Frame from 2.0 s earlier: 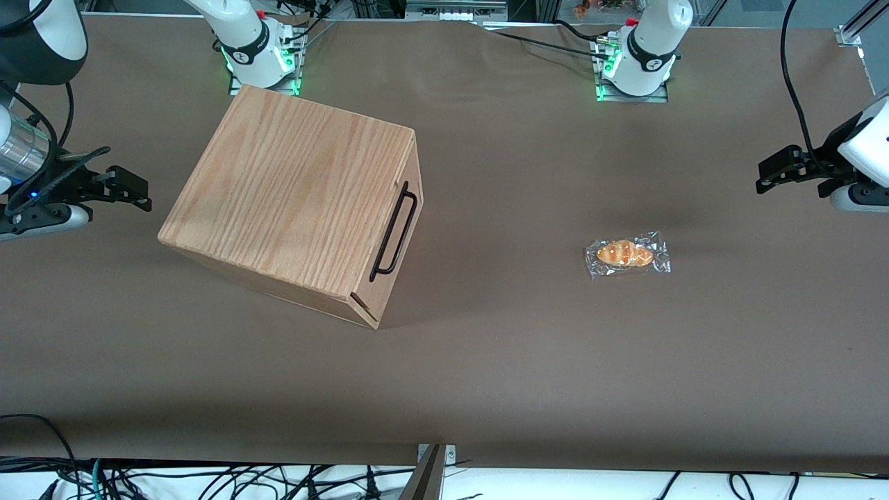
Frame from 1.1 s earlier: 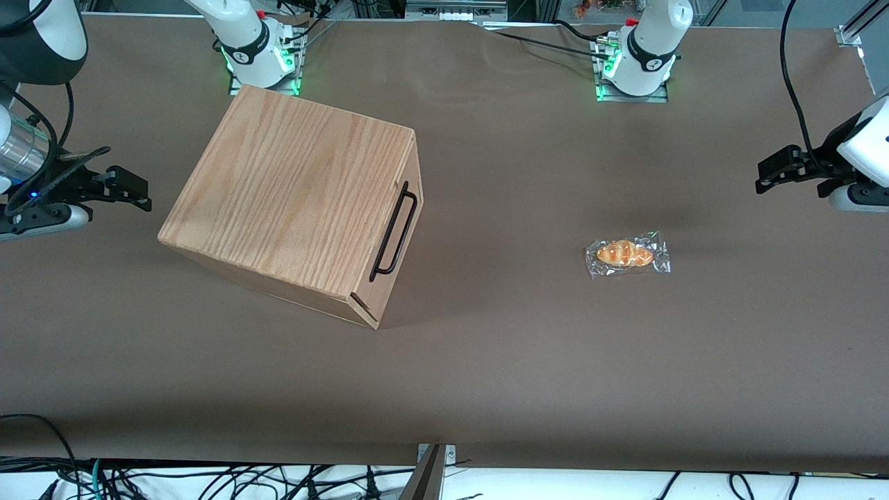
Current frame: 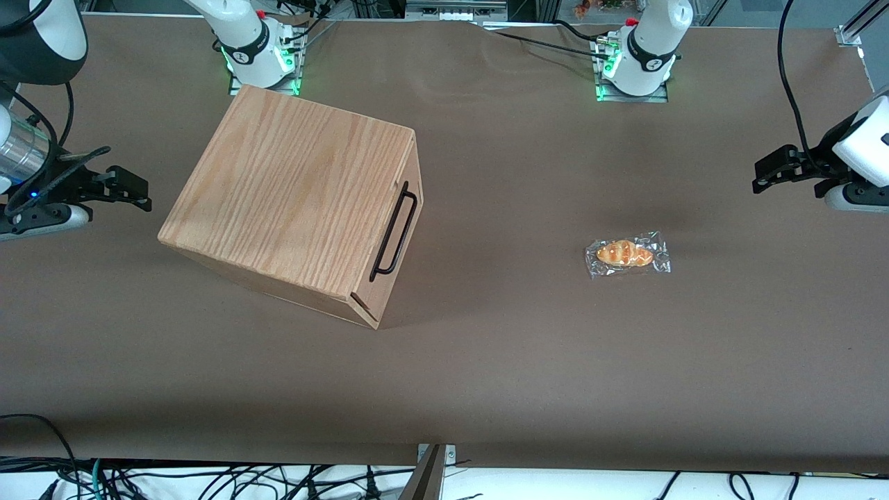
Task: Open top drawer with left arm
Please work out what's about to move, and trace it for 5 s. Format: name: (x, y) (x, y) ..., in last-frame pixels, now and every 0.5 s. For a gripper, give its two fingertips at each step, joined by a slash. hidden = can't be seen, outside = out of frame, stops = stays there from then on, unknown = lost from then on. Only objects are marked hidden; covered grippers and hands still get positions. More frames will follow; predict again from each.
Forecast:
wooden top drawer with black handle: (321, 207) (321, 207) (321, 207) (321, 207) (321, 207) (321, 207) (321, 207) (332, 210) (359, 218) (382, 224) (396, 228)
gripper: (757, 187)/(815, 190) (757, 187)/(815, 190) (735, 203)/(790, 207) (596, 215)/(638, 229) (481, 224)/(522, 240) (414, 218)/(456, 229) (400, 217)/(440, 228) (407, 229)/(447, 239) (431, 249)/(472, 257) (455, 266)/(494, 271) (470, 278)/(510, 280)

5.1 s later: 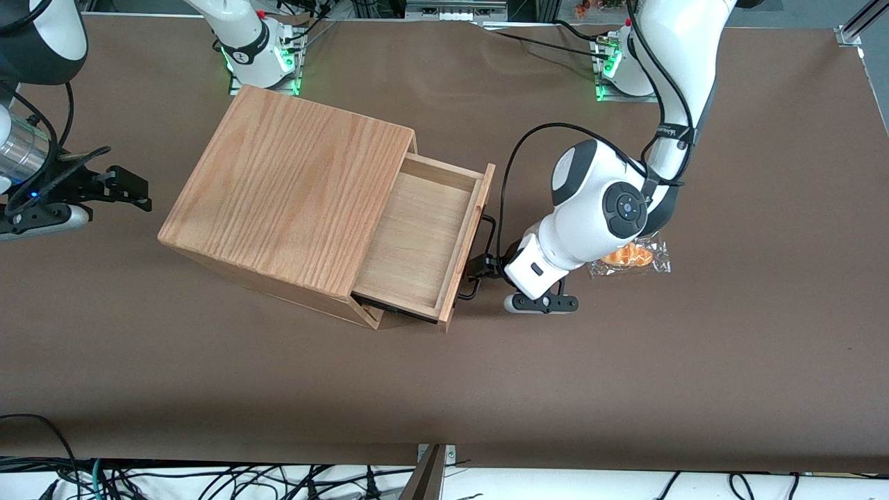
gripper: (470, 278)/(510, 281) (483, 280)/(523, 281) (537, 291)/(575, 287) (621, 283)/(661, 282) (703, 269)/(748, 271) (779, 238)/(836, 249) (770, 173)/(832, 187) (761, 167)/(821, 181) (762, 176)/(823, 181) (758, 178)/(817, 182) (756, 186)/(814, 190)

